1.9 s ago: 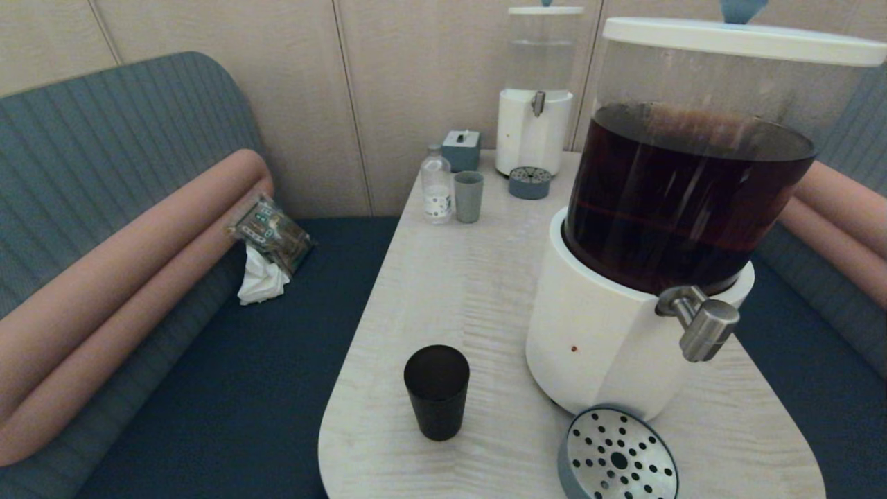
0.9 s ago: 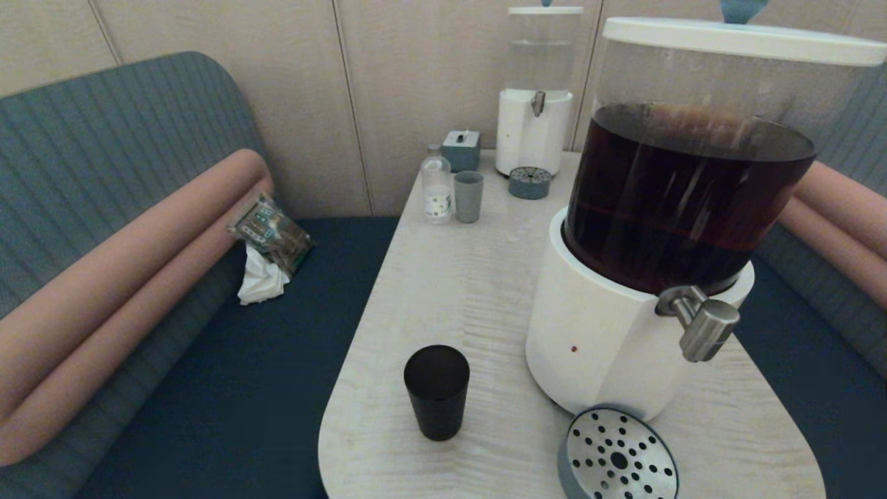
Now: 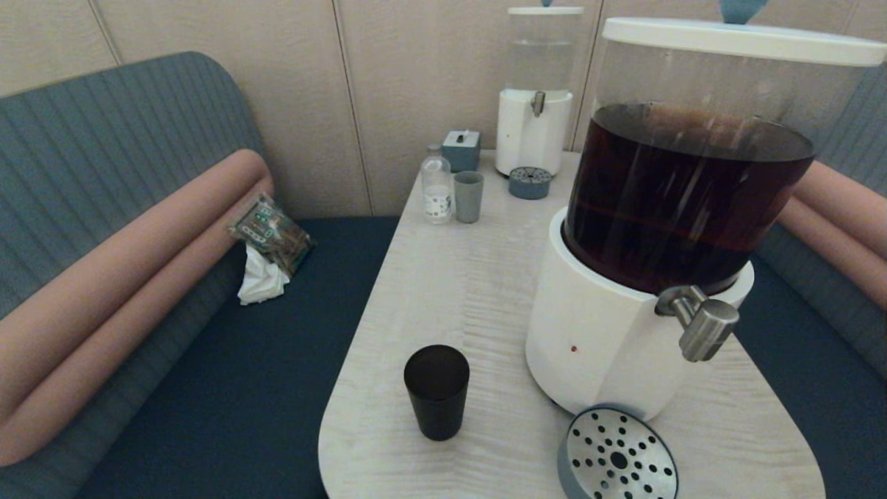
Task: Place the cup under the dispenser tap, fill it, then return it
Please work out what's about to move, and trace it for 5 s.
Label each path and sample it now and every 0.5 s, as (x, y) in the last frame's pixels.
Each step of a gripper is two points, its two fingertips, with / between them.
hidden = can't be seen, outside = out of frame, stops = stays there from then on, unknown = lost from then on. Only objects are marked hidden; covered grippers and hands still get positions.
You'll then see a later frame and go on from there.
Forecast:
robot's left gripper: outside outside (83, 337)/(83, 339) (165, 318)/(183, 344) (208, 312)/(236, 373) (277, 275)/(312, 341) (290, 300)/(326, 362) (298, 328)/(333, 390) (343, 390)/(350, 477) (355, 373)/(367, 440) (369, 379)/(369, 459)

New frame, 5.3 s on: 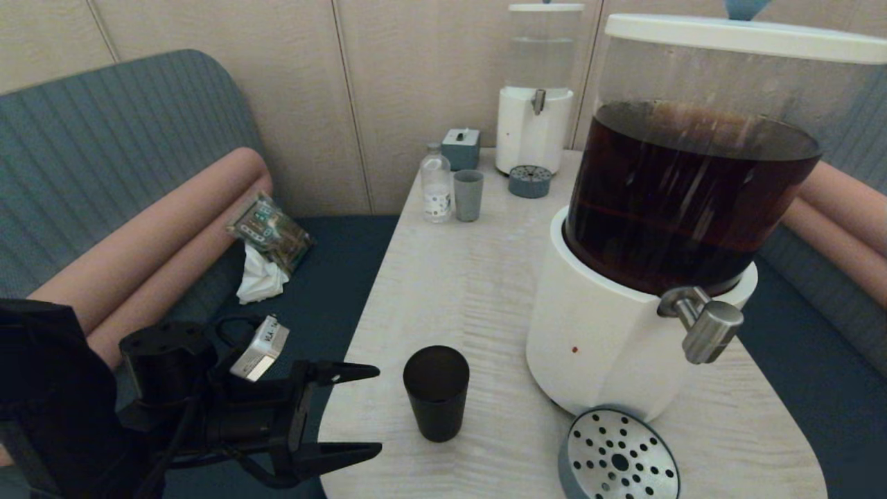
black cup: (438, 392) (438, 392) (438, 392) (438, 392) (442, 384) (445, 377) (445, 375) (444, 373) (444, 372) (445, 370) (508, 376)
robot's left gripper: (376, 367)/(378, 440) (386, 352)/(391, 416) (398, 351)/(403, 411) (419, 351)/(424, 413) (435, 345)/(443, 405) (441, 340)/(452, 397) (441, 342)/(453, 398) (440, 342)/(452, 394) (442, 352)/(450, 385) (429, 346)/(435, 386) (499, 346)/(509, 402)

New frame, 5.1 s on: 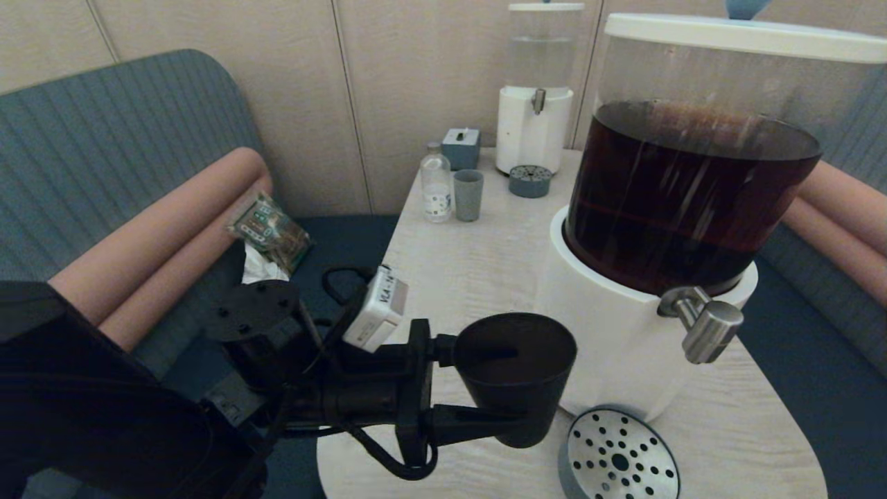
black cup: (517, 377) (562, 401) (604, 419) (634, 430) (651, 442) (651, 437) (643, 424) (640, 416) (640, 415) (640, 417) (646, 420)
robot's left gripper: (512, 348)/(523, 406) (565, 382)/(579, 437) (591, 393)/(608, 450) (623, 394)/(645, 451) (633, 407)/(654, 461) (635, 404)/(656, 455) (625, 389)/(647, 433) (623, 384)/(645, 427) (624, 383)/(646, 426) (620, 386)/(642, 428) (615, 382)/(647, 445)

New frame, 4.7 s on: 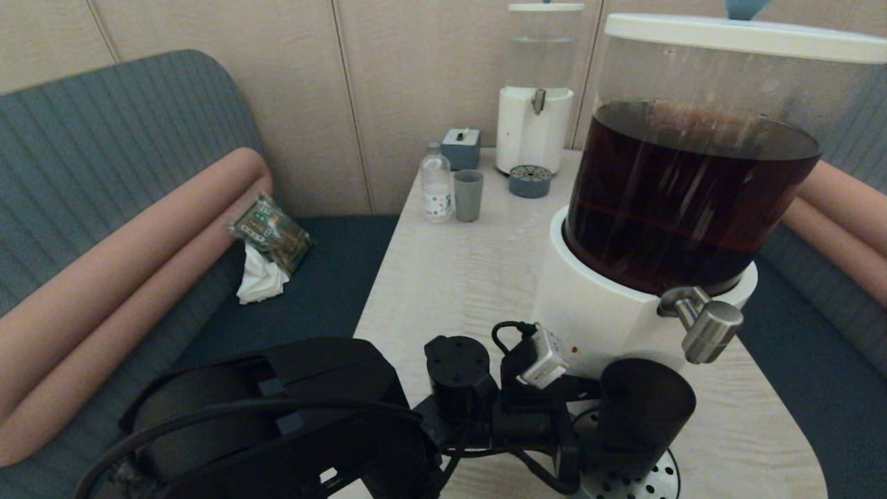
robot's left gripper: (617, 384)/(644, 437) (614, 378)/(649, 446) (604, 380)/(643, 458) (574, 399)/(617, 484) (561, 403)/(595, 471) (583, 422)/(584, 424) (593, 414)/(594, 416) (595, 416)/(596, 418) stops

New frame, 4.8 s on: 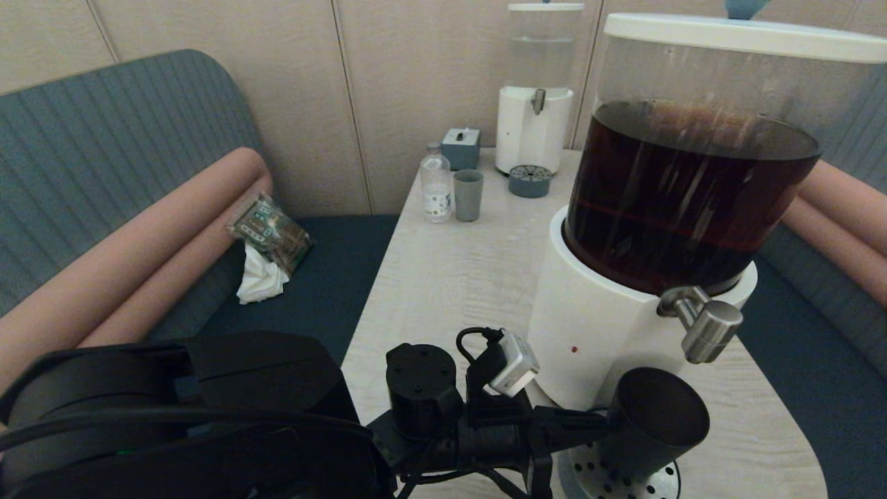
robot's left gripper: (600, 415)/(601, 417) (602, 416)/(602, 417) (598, 417)/(598, 419) (562, 407)/(563, 408) (455, 281)/(456, 282) (107, 113)/(108, 113) outside outside outside outside outside

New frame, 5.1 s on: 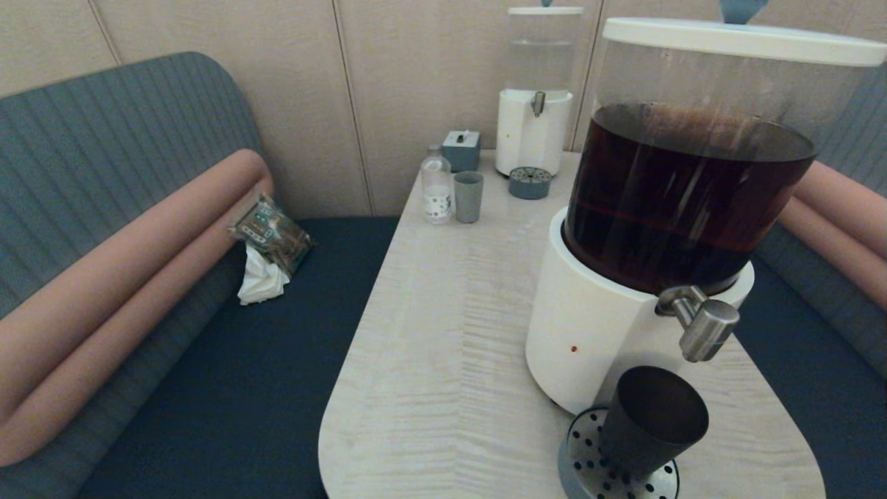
robot's right gripper: outside outside outside outside outside outside outside (814, 288)/(815, 288) (782, 279)/(783, 280) (767, 303)/(768, 303) (754, 311)/(755, 311)

